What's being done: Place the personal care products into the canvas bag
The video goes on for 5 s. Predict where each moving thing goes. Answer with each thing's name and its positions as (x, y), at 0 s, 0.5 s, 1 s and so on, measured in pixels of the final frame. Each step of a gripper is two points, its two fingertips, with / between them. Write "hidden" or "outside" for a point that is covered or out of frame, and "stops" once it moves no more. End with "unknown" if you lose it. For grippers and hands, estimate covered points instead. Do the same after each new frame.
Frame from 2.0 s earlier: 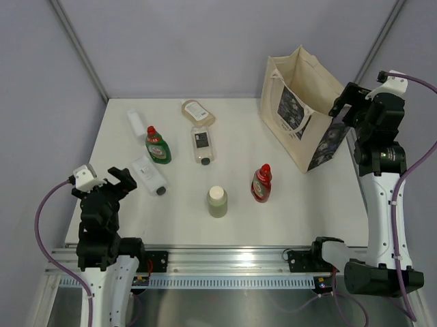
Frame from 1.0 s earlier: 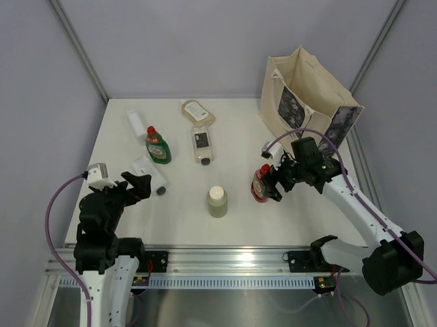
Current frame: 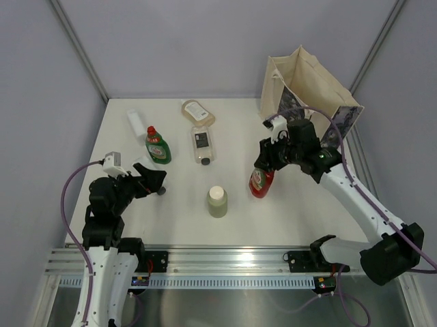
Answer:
red dish soap bottle: (262, 179) (305, 80) (331, 85) (329, 112) hidden hidden hidden hidden hidden hidden hidden
pale green bottle with white cap: (217, 202) (217, 202) (217, 202) (217, 202) (217, 202) (217, 202) (220, 195) (229, 180) (234, 177) (237, 177) (291, 78)
robot's left gripper: (147, 177)/(165, 171) (151, 178)/(168, 174) (159, 179)/(175, 176) (184, 183)/(203, 186) (203, 189)/(225, 196) (212, 190)/(227, 195) (201, 176)/(216, 174) (221, 171)/(231, 165) (225, 167)/(234, 160) (209, 153)/(222, 144) (154, 135)/(178, 131)
robot's right gripper: (256, 163)/(264, 159) (310, 57)/(320, 57) (332, 60)/(343, 59) (318, 103)/(325, 100) (312, 106)/(331, 97) (309, 103)/(327, 90) (263, 175)/(269, 157) (237, 185)/(244, 165) (228, 188)/(232, 173) (231, 190)/(237, 175) (274, 86)/(292, 79)

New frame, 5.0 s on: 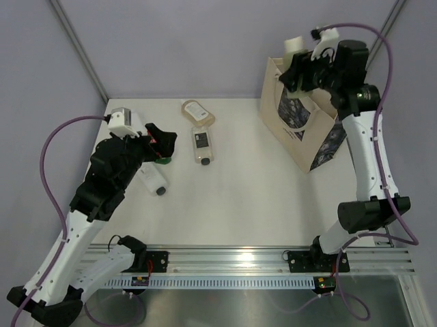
pale green bottle with white cap: (297, 68) (314, 80) (309, 94) hidden hidden hidden hidden hidden hidden hidden hidden
green dish soap bottle with red cap: (158, 147) (158, 147) (158, 147) (158, 147) (158, 147) (159, 146) (165, 142) (195, 146) (210, 151) (216, 154) (232, 129)
robot's left gripper: (151, 136)/(175, 133) (137, 169)/(162, 164) (139, 170)/(164, 164) (144, 157)/(166, 148) (155, 156)/(170, 140) (152, 149)/(163, 139) (163, 137)/(166, 136) (194, 146)/(196, 146) (206, 149)/(207, 149) (212, 151)/(212, 152) (191, 132)/(202, 135)
robot's right gripper: (280, 78)/(298, 73) (301, 91)/(316, 86) (297, 110)/(310, 103) (299, 103)/(316, 94) (302, 93)/(320, 83) (295, 104)/(310, 95) (278, 122)/(286, 107) (240, 171)/(237, 156) (220, 167)/(220, 154) (210, 171)/(210, 166) (219, 155)/(219, 151)

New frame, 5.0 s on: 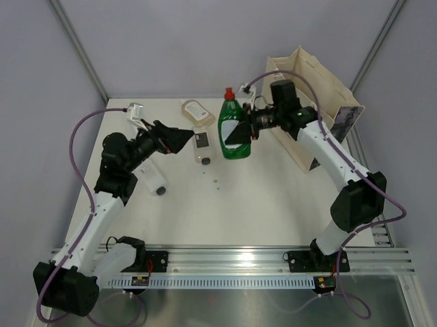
green dish soap bottle with red cap: (234, 127) (298, 75) (319, 80) (311, 91) hidden hidden hidden hidden hidden hidden hidden
white bottle with dark cap: (150, 175) (150, 175) (150, 175) (150, 175) (150, 175) (151, 175) (168, 172) (196, 166) (199, 169) (203, 168) (221, 136)
robot's left gripper: (179, 129)/(193, 131) (136, 173)/(155, 159) (131, 184)/(149, 168) (136, 191)/(153, 174) (141, 187)/(161, 174) (148, 186)/(163, 178) (175, 179)/(187, 173) (199, 175)/(205, 173) (204, 179)/(209, 177) (199, 178)/(208, 176) (185, 159)/(197, 163)
robot's right gripper: (226, 141)/(228, 137) (315, 58)/(324, 57) (309, 93)/(316, 90) (307, 111)/(313, 108) (304, 104)/(322, 93) (303, 91)/(322, 76) (241, 156)/(251, 153) (212, 144)/(226, 149) (190, 160)/(208, 162) (193, 163)/(204, 164) (216, 134)/(224, 137)

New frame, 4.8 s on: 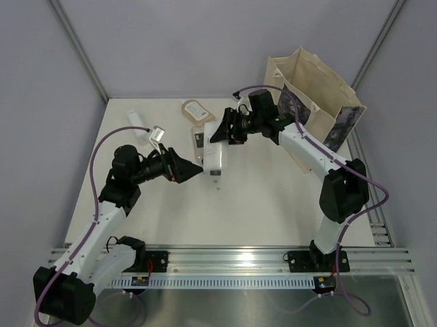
white bottle with dark cap: (215, 147) (241, 112) (299, 79) hidden hidden hidden hidden hidden hidden hidden hidden
clear bottle with black label: (202, 145) (202, 145) (202, 145) (202, 145) (202, 145) (205, 147) (207, 154) (213, 168) (216, 172) (216, 170) (229, 134)
robot's left gripper: (192, 163)/(202, 168) (175, 162)/(190, 162) (170, 162)/(186, 159) (179, 156)/(197, 150) (188, 150)/(209, 145) (198, 152)/(216, 150) (197, 167)/(213, 165) (210, 182)/(221, 180) (212, 179)/(221, 176) (212, 179)/(222, 176) (194, 153)/(209, 155)
robot's right gripper: (210, 141)/(218, 144) (239, 90)/(245, 92) (327, 37)/(339, 38) (313, 91)/(323, 87) (314, 86)/(336, 75) (299, 105)/(315, 95) (279, 126)/(287, 114) (242, 147)/(255, 147) (222, 154)/(238, 164) (212, 161)/(220, 168) (224, 122)/(230, 126)

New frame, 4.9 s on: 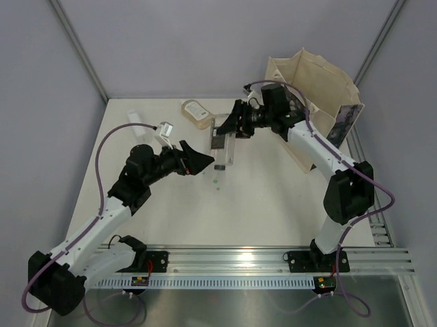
clear bottle with black label: (223, 141) (283, 73) (339, 69) (332, 81) (318, 98) (301, 113) hidden hidden hidden (305, 111) (305, 111)
white rectangular labelled bottle: (139, 127) (139, 127) (139, 127) (139, 127) (139, 127) (139, 127) (140, 127) (143, 127) (174, 146) (200, 160) (199, 160)
robot's left gripper: (199, 157)/(213, 158) (176, 160)/(194, 158) (166, 163)/(186, 160) (162, 165)/(182, 160) (139, 163)/(160, 151) (126, 138)/(146, 126) (131, 134)/(148, 125) (141, 135)/(149, 131) (173, 156)/(179, 151) (200, 171)/(203, 170) (202, 166)/(202, 165)
robot's right gripper: (218, 131)/(225, 135) (284, 63)/(290, 67) (342, 58)/(350, 65) (337, 68)/(345, 73) (308, 93)/(321, 91) (309, 88)/(331, 78) (292, 114)/(307, 102) (271, 130)/(279, 115) (239, 139)/(249, 138) (207, 147)/(213, 151) (199, 144)/(201, 145)

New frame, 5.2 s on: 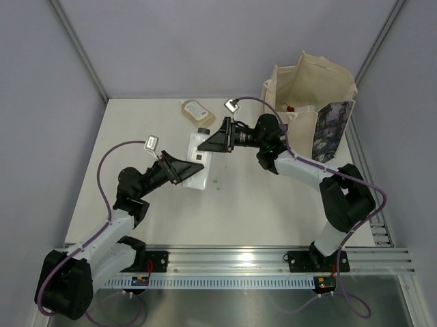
white rectangular labelled bottle: (198, 160) (222, 117) (303, 67) (307, 102) hidden hidden hidden hidden hidden hidden hidden
amber bottle with white label: (198, 114) (198, 114) (198, 114) (198, 114) (198, 114) (198, 114) (198, 114) (198, 114) (196, 114) (191, 115) (187, 116)
robot's left gripper: (201, 165)/(203, 164) (188, 154)/(198, 154) (175, 160)/(190, 155) (173, 139)/(188, 127) (164, 146)/(183, 138) (146, 171)/(166, 162) (145, 183)/(164, 172) (146, 181)/(164, 168) (145, 179)/(163, 165) (144, 179)/(162, 165) (144, 169)/(164, 157)
robot's right gripper: (198, 147)/(199, 147) (221, 109)/(221, 108) (302, 54)/(311, 53) (298, 98)/(314, 92) (265, 81)/(281, 63) (200, 127)/(216, 116) (194, 111)/(212, 107) (203, 104)/(218, 110) (201, 110)/(213, 119) (190, 125)/(200, 132) (188, 142)/(200, 143)

